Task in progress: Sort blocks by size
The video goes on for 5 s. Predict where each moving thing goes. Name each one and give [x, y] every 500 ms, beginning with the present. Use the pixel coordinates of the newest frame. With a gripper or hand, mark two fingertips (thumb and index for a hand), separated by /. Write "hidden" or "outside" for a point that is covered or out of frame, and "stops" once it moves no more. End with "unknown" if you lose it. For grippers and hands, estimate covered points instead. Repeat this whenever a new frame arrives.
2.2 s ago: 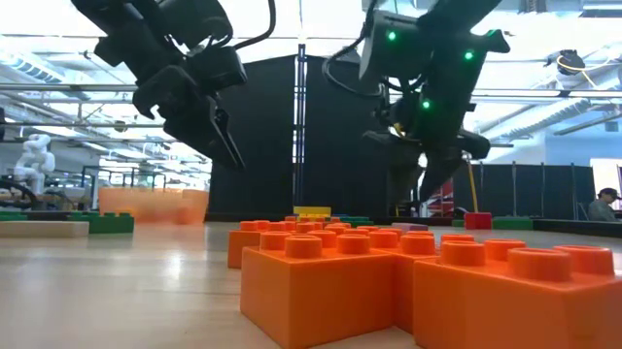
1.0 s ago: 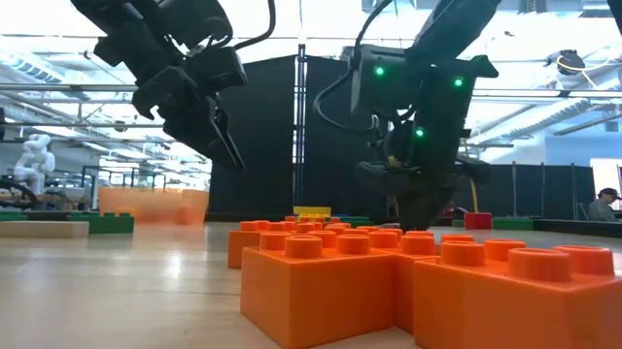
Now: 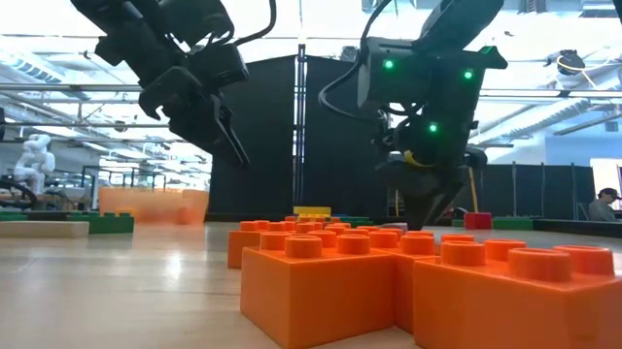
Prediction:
pink flat block: [395, 228] [395, 228] [395, 228] [395, 228] [395, 228] [395, 228] [391, 228] [371, 215] [338, 187] [320, 165] [320, 165]
robot's left gripper: [247, 166]/[239, 164] [250, 164]/[242, 165] [254, 160]/[248, 161] [251, 164]/[244, 165] [239, 173]/[232, 174] [242, 171]/[236, 172] [243, 171]/[236, 171] [245, 169]/[239, 170] [270, 149]/[261, 157] [296, 149]/[283, 166] [304, 140]/[291, 157]
robot's right gripper: [416, 232]/[431, 223] [412, 228]/[426, 218] [434, 227]/[442, 214] [429, 212]/[420, 199] [411, 223]/[391, 212] [413, 236]/[391, 228] [407, 237]/[395, 233] [377, 218]/[371, 216] [335, 182]/[332, 187] [321, 163]/[318, 170] [320, 164]/[316, 171]

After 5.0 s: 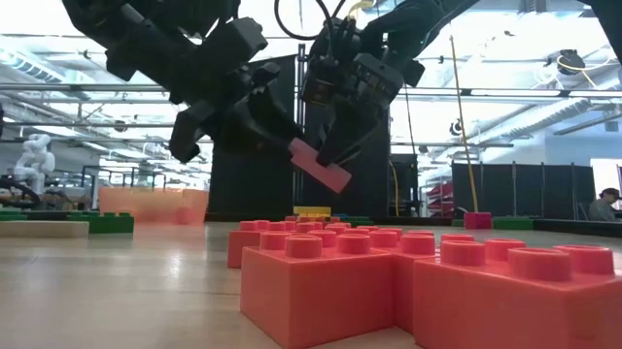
pink flat block: [320, 165] [318, 161] [273, 137] [177, 130] hidden hidden hidden hidden hidden hidden hidden
robot's left gripper: [304, 140]/[291, 157] [302, 143]/[293, 154] [287, 130]/[285, 134] [161, 114]/[156, 113] outside outside outside outside outside [42, 117]/[13, 109] [129, 120]/[111, 120]
robot's right gripper: [320, 164]/[316, 171] [318, 159]/[314, 167] [318, 154]/[311, 167] [300, 117]/[294, 139] [293, 129]/[290, 147] [312, 127]/[306, 151] [368, 87]/[354, 124] [461, 66]/[431, 104] [550, 30]/[487, 87] outside/[616, 142] outside/[599, 197]

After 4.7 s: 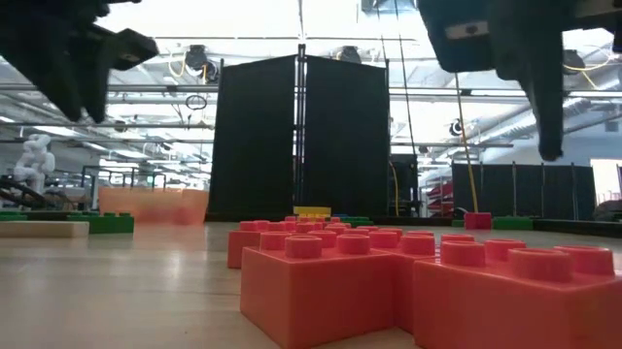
yellow flat block: hidden hidden hidden hidden hidden [483, 53] [427, 50] [333, 45] [282, 54] [292, 87] [295, 100]
orange studded brick: [521, 302] [521, 302] [521, 302] [521, 302] [515, 302] [501, 301] [495, 301] stops
robot's left gripper: [100, 121]/[80, 119] [142, 118]/[125, 118] [142, 118]/[125, 118] [143, 118]/[126, 118] [146, 117]/[130, 118] [165, 111]/[152, 112] [192, 100]/[182, 103] [192, 90]/[188, 91] [212, 83]/[206, 85] [265, 101]/[259, 114] [292, 90]/[291, 90]
robot's right gripper: outside/[558, 155] outside/[615, 129] outside outside outside outside/[585, 210] [438, 39]/[417, 46] [350, 108]/[339, 112] [306, 99]/[305, 104] [306, 112]/[307, 115] [311, 128]/[312, 130]

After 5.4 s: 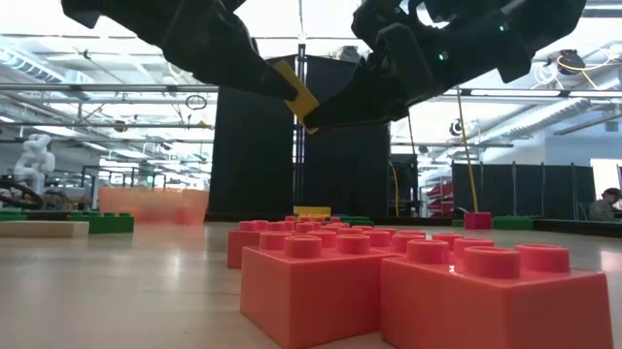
yellow flat block: [295, 97] [295, 97] [193, 88] [65, 39] hidden hidden hidden hidden hidden hidden hidden
robot's left gripper: [297, 96]/[296, 95] [297, 95]/[296, 95] [199, 97]/[194, 95] outside outside outside outside outside outside outside [54, 110]/[34, 108]
robot's right gripper: [308, 122]/[309, 123] [309, 124]/[310, 125] [308, 123]/[310, 129] [303, 120]/[308, 128] [302, 117]/[308, 126] [298, 107]/[304, 119] [241, 123]/[251, 135] [158, 136]/[175, 145] [138, 145]/[155, 152] [149, 152]/[165, 161] [166, 173]/[181, 181]

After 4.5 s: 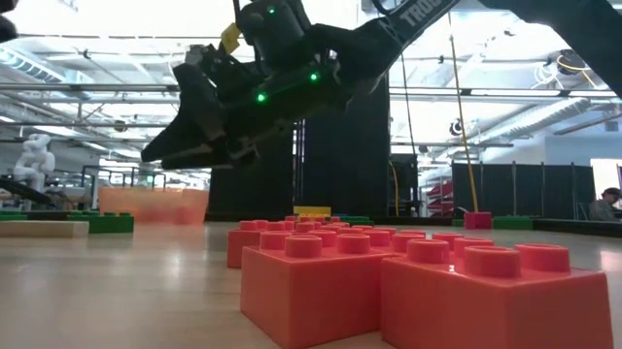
tan wooden block: [43, 229] [43, 229] [43, 229] [43, 229] [40, 230] [37, 208] [35, 174] hidden hidden hidden hidden
robot's left gripper: outside [51, 103]/[32, 99] [71, 174]/[38, 182] [60, 229]/[28, 242] [52, 235]/[32, 243] [56, 220]/[40, 225] [27, 153]/[5, 148] outside outside outside outside
robot's right gripper: [149, 151]/[165, 161] [163, 170]/[178, 178] [188, 192]/[201, 196] [190, 194]/[202, 198] stops

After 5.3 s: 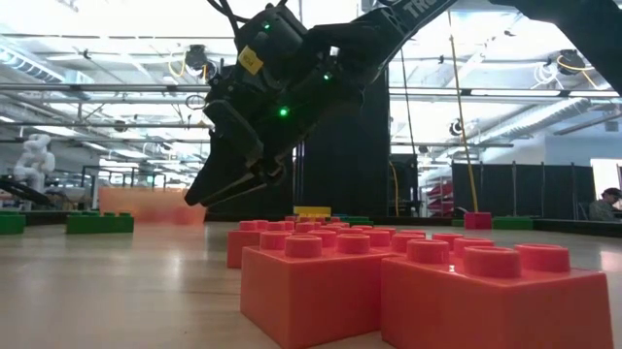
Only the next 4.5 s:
human hand: outside outside outside outside outside outside [539, 20]/[583, 29] [547, 52]/[592, 58] [570, 84]/[610, 88] outside
robot's left gripper: outside outside outside [155, 65]/[145, 61] [191, 107]/[188, 110] [244, 109]/[245, 108] [271, 145]/[277, 144] [275, 167]/[282, 167] [283, 151]/[291, 150] [283, 152]/[289, 152]
robot's right gripper: [191, 195]/[204, 199] [194, 198]/[206, 200] [259, 195]/[265, 191] [320, 189]/[318, 184] [318, 188]/[314, 183] [320, 195]/[315, 191] [325, 204]/[318, 201] [324, 206]/[318, 202] [324, 214]/[320, 212] [323, 213]/[321, 213]

